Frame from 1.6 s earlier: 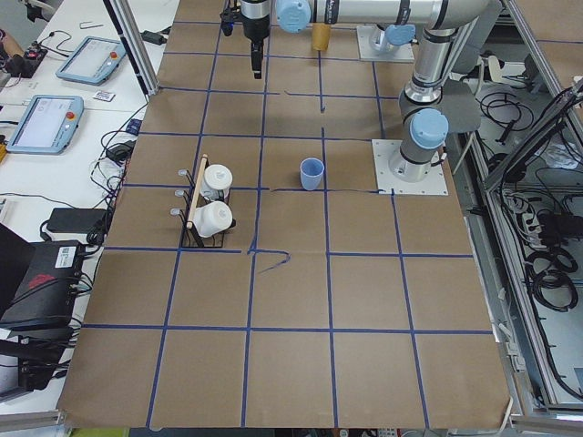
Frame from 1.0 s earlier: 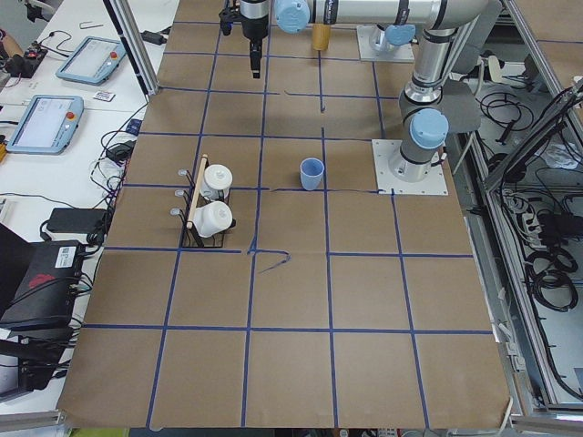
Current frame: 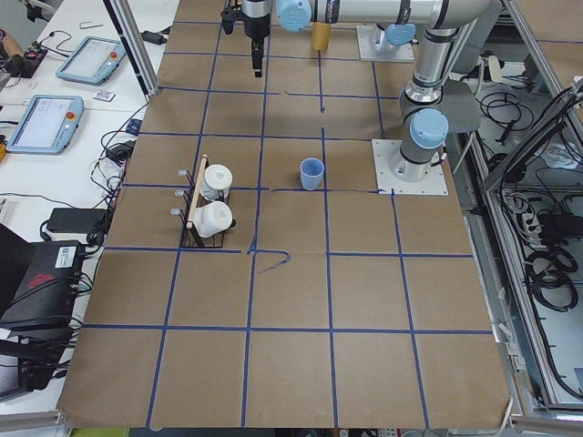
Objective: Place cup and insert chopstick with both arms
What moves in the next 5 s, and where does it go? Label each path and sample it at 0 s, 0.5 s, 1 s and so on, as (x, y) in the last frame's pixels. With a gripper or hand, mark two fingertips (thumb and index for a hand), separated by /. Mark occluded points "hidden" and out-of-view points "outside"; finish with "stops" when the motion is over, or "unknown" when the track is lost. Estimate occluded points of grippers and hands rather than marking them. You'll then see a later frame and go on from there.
robot's left gripper: (259, 78)/(260, 60) (260, 77)/(261, 60) (260, 77)/(261, 60) (260, 78)/(260, 60) (259, 78)/(260, 61) (260, 79)/(260, 62) (266, 99)/(266, 82) (287, 151)/(287, 134) (303, 169)/(302, 153) (311, 168)/(310, 152) (308, 163)/(309, 159)

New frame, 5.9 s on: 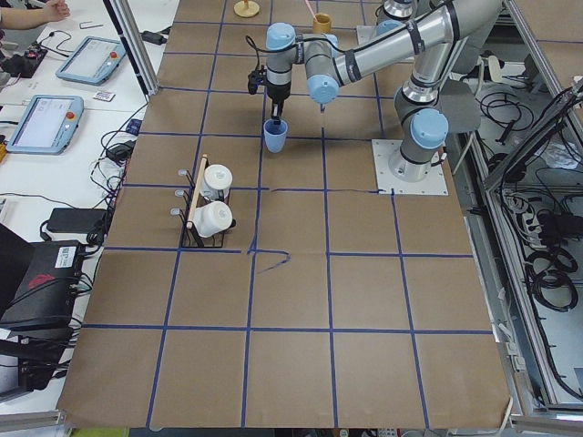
light blue cup: (275, 136) (259, 113) (243, 91) (237, 83) stops
human hand: (65, 4)/(69, 10) (69, 6)/(74, 12) (73, 8)/(80, 14) stops
robot's left gripper: (277, 125)/(277, 124) (256, 95)/(256, 94) (241, 76)/(240, 76) (237, 71)/(237, 70) (239, 71)/(238, 68) (235, 63)/(234, 54) (234, 60)/(234, 44) (249, 69)/(249, 53) (265, 79)/(266, 63) (265, 86)/(264, 68) (262, 85)/(261, 67)
robot's right gripper: outside outside outside (298, 6)/outside (308, 11)/outside (310, 11)/(310, 1) stops

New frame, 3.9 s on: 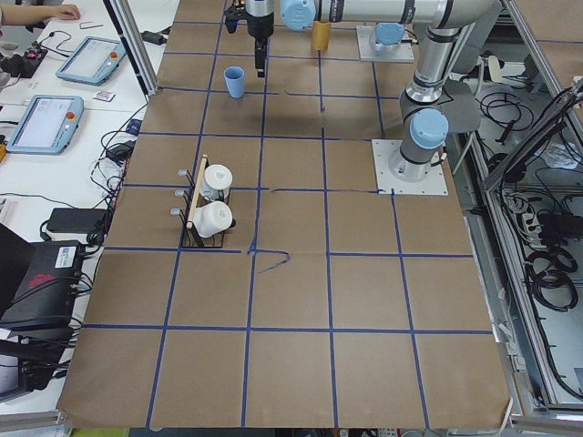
robot's right gripper: (310, 10)/(310, 5) (309, 10)/(309, 5) (309, 9)/(309, 5) (310, 9)/(310, 6) (310, 9)/(310, 6) (310, 8)/(310, 7) (310, 5)/(310, 4) outside outside outside outside

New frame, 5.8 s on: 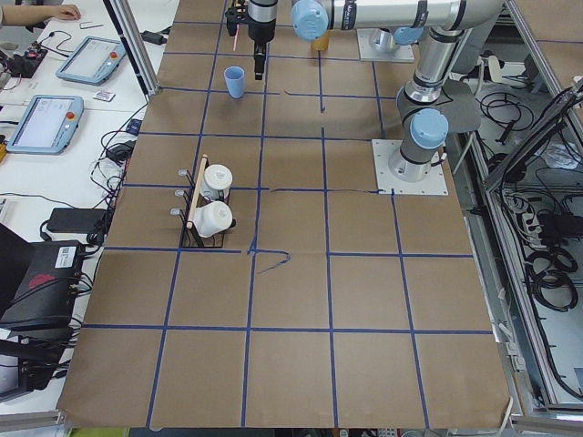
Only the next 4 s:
pink chopstick: (238, 28) (237, 44) (238, 52) (239, 59) (240, 61) stops
robot's right gripper: (240, 6)/(241, 4) (239, 18)/(240, 17) (240, 28)/(240, 27) (240, 34)/(241, 33) (239, 35)/(242, 30) (248, 26)/(253, 14) (269, 6)/outside outside outside

